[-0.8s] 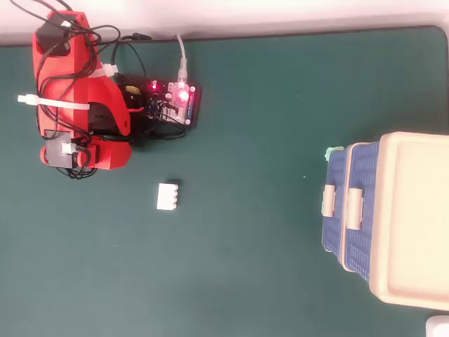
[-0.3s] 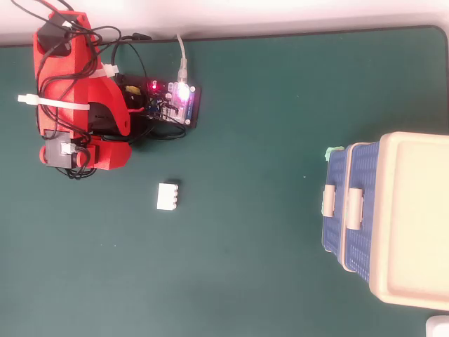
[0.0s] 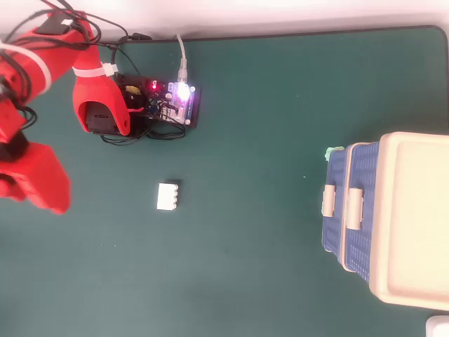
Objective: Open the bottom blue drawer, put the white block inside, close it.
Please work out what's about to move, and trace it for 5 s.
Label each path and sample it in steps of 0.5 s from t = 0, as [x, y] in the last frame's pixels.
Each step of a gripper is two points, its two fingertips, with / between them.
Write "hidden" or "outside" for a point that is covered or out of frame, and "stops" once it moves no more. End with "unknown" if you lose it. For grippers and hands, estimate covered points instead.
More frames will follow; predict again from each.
blue drawer with beige handle: [373, 204] [373, 204] [373, 204] [373, 204] [375, 204] [343, 202] [305, 199] stops
gripper: [30, 226]/[60, 231] [193, 198]/[214, 198] [267, 189]/[277, 185] [322, 206]/[327, 202] [339, 203]/[341, 200] [318, 200]/[319, 200] [250, 202]/[251, 203] [198, 215]/[209, 220] [146, 208]/[168, 206] [158, 209]/[178, 208] [160, 211]/[180, 210]

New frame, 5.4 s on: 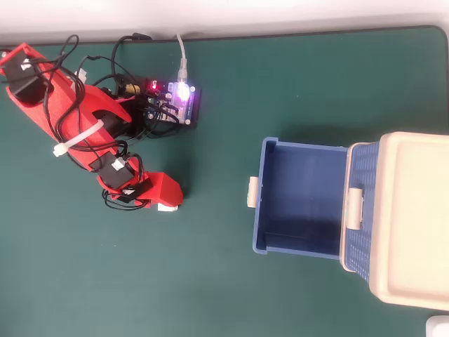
white block: [168, 197] [163, 223] hidden hidden [284, 197] [307, 199] [342, 204] hidden hidden hidden hidden
blue drawer with beige handle: [302, 198] [302, 198] [302, 198] [302, 198] [302, 198] [326, 200] [365, 204] [374, 204] stops
gripper: [169, 209]/[180, 208] [172, 236]/[184, 236] [290, 208]/[305, 209] [287, 193]/[311, 195] [195, 207]/[221, 205] [255, 204]/[278, 202] [324, 210]/[347, 205] [271, 236]/[298, 237] [97, 222]/[123, 224] [104, 162]/[126, 164] [102, 159]/[124, 159]

